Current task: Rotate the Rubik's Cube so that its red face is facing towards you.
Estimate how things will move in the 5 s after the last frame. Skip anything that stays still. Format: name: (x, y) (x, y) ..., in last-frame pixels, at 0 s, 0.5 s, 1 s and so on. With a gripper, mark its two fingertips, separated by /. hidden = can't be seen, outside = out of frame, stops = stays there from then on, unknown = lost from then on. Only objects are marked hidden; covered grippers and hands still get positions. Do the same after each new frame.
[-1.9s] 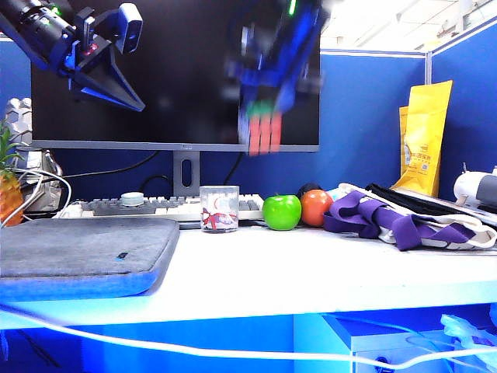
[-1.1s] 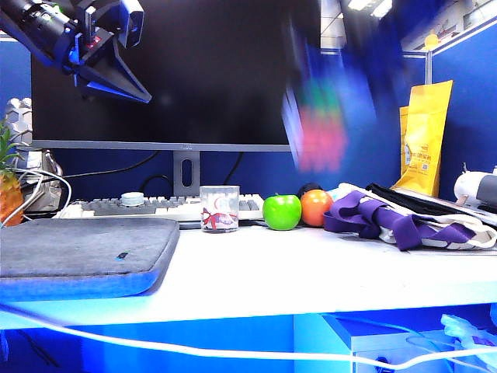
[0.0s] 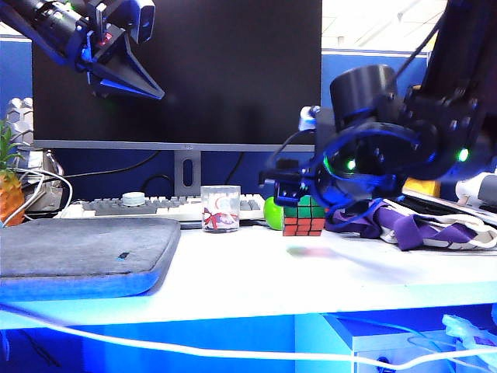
Rubik's Cube: (304, 212) (302, 228) (301, 234) (301, 234) (301, 234) (298, 235) (297, 235) (294, 233) (284, 228) stops
robot's left gripper: (165, 99)/(165, 98) (167, 98)/(167, 98) (168, 98)/(168, 98) (170, 93)/(170, 93) (167, 94)/(167, 94) (167, 93)/(167, 93) (166, 94)/(166, 93) (170, 93)/(170, 93) (169, 93)/(169, 93) (171, 88)/(171, 88) (174, 80)/(174, 80)
robot's right gripper: (290, 196)/(323, 201) (284, 208)/(323, 213) (281, 176)/(329, 185) (291, 117)/(335, 133) (298, 177)/(346, 190) (271, 198)/(319, 214) (274, 220)/(322, 232) (275, 237)/(307, 244) (253, 204)/(281, 209) (249, 195)/(278, 195) (266, 221)/(297, 223)

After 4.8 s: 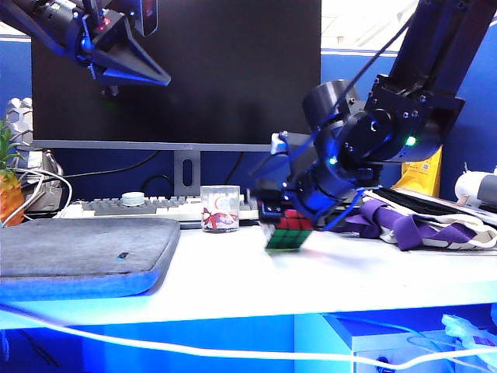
robot's left gripper: (172, 84)/(172, 84) (175, 77)/(175, 77) (175, 78)/(175, 78) (141, 64)/(141, 64) (36, 12)/(36, 12) outside outside outside outside/(7, 108) outside outside
robot's right gripper: (267, 221)/(298, 222) (260, 222)/(302, 228) (258, 211)/(304, 219) (320, 76)/(323, 77) (378, 17)/(378, 17) (428, 137)/(429, 137) (441, 188)/(442, 188) (439, 180)/(440, 181) (438, 177)/(439, 177) (488, 97)/(489, 97) outside

